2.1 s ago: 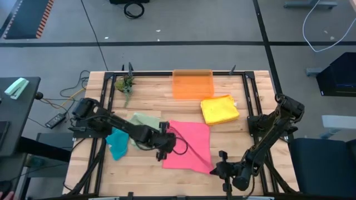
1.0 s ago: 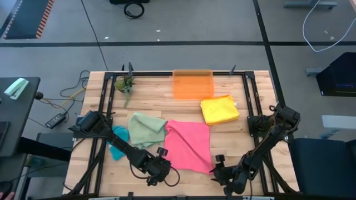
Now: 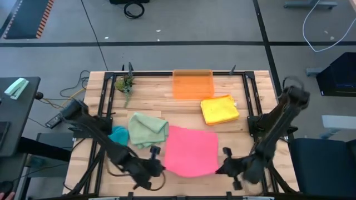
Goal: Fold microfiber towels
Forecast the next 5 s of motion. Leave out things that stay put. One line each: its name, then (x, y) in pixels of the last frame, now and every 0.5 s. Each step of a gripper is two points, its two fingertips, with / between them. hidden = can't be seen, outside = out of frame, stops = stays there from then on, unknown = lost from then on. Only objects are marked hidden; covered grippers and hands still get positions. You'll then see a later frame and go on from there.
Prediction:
pink microfiber towel: (191, 151) (198, 147) (197, 144) (196, 148) (195, 153) (196, 151) (197, 149) (197, 151) (199, 151) (199, 151) (190, 159)
robot's left gripper: (166, 167)/(166, 168) (173, 127)/(173, 127) (169, 150)/(169, 150) (166, 177)/(166, 177) (169, 147)/(169, 147) (170, 138)/(170, 140) (178, 147)/(178, 150) (177, 159)/(177, 159) (186, 162)/(186, 163) (186, 151)/(186, 152) (181, 169)/(181, 169)
robot's right gripper: (217, 172)/(217, 172) (223, 131)/(223, 131) (224, 158)/(224, 157) (222, 183)/(222, 182) (220, 147)/(220, 146) (218, 140)/(218, 138) (216, 158)/(217, 156) (221, 151)/(221, 151) (211, 140)/(211, 140) (202, 160)/(202, 160) (206, 158)/(206, 158)

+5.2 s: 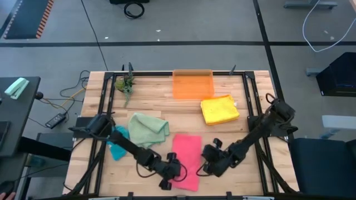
pink microfiber towel: (186, 162) (185, 163) (187, 160) (191, 157) (195, 154) (199, 153) stops
robot's left gripper: (179, 176)/(179, 176) (186, 149)/(186, 149) (181, 141)/(181, 141) (181, 136)/(181, 137) (177, 139)/(177, 139) (185, 147)/(185, 147) (175, 153)/(172, 157) (175, 150)/(172, 155) stops
robot's right gripper: (201, 155)/(201, 155) (196, 174)/(196, 174) (203, 170)/(203, 170) (212, 157)/(212, 157) (212, 166)/(212, 166) (222, 155)/(222, 155) (220, 172)/(220, 171) (221, 181)/(219, 175) (219, 181)/(217, 174) (220, 180)/(217, 173) (219, 178)/(218, 175)

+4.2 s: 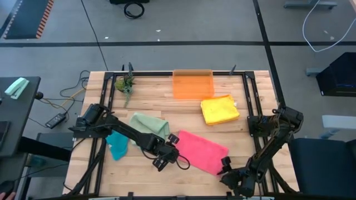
robot's left gripper: (174, 151)/(172, 154) (174, 152)/(172, 154) (173, 153)/(173, 153) (173, 153)/(173, 153) (174, 152)/(174, 152) (174, 150)/(174, 150) (169, 144)/(169, 144) stops
robot's right gripper: (220, 181)/(217, 174) (220, 179)/(217, 174) (219, 176)/(218, 174) (219, 181)/(218, 179) (213, 171)/(212, 170) (213, 165)/(213, 164) (215, 168)/(215, 166) (213, 166)/(213, 166) (213, 165)/(212, 164) (213, 166)/(212, 161) (213, 165)/(213, 164)

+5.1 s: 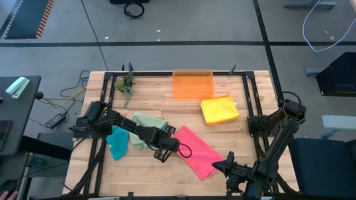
robot's left gripper: (171, 143)/(171, 143) (171, 143)/(171, 143) (171, 143)/(171, 143) (171, 143)/(171, 143) (170, 143)/(170, 143) (175, 143)/(175, 143) (182, 121)/(182, 121) (178, 129)/(178, 129) (176, 137)/(176, 137) (180, 129)/(180, 129) (185, 112)/(185, 112)
robot's right gripper: (213, 165)/(213, 165) (209, 184)/(206, 177) (203, 184)/(200, 176) (202, 181)/(201, 177) (203, 176)/(203, 175) (215, 160)/(215, 160) (223, 138)/(223, 138) (222, 156)/(222, 156) (214, 168)/(214, 168) (212, 171)/(212, 171) (221, 151)/(221, 151)

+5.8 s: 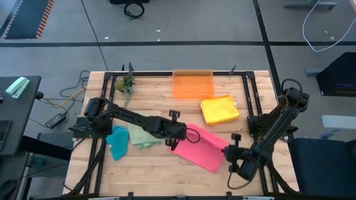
pink microfiber towel: (199, 148) (199, 146) (197, 143) (197, 141) (197, 144) (199, 147) (199, 149) stops
robot's left gripper: (179, 127)/(179, 127) (183, 114)/(183, 114) (185, 109)/(185, 109) (186, 105)/(186, 105) (180, 123)/(180, 123) (176, 138)/(176, 138) (173, 139)/(173, 139) (172, 146)/(172, 146) (172, 147)/(172, 147) (171, 147)/(170, 147) (171, 145)/(170, 150)
robot's right gripper: (221, 153)/(221, 153) (221, 150)/(221, 150) (225, 139)/(225, 139) (227, 134)/(227, 134) (224, 145)/(224, 145) (218, 161)/(218, 161) (218, 167)/(218, 166) (216, 171)/(216, 171) (216, 172)/(216, 172) stops

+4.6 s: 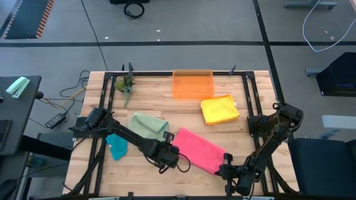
pink microfiber towel: (199, 151) (199, 151) (199, 152) (200, 152) (200, 153) (198, 151) (196, 149) (196, 149) (195, 149) (192, 149) (190, 150)
robot's left gripper: (170, 147)/(170, 148) (171, 144)/(170, 149) (175, 140)/(174, 144) (180, 149)/(180, 149) (183, 142)/(183, 143) (186, 140)/(186, 140) (192, 173)/(191, 177) (197, 171)/(194, 179) (191, 171)/(189, 178) (182, 171)/(181, 177) (176, 171)/(175, 176)
robot's right gripper: (216, 174)/(216, 174) (216, 175)/(216, 173) (219, 181)/(218, 172) (218, 161)/(218, 161) (212, 172)/(212, 172) (212, 176)/(212, 176) (218, 173)/(217, 168) (218, 173)/(217, 166) (217, 173)/(216, 167) (210, 176)/(208, 170) (204, 181)/(201, 174)

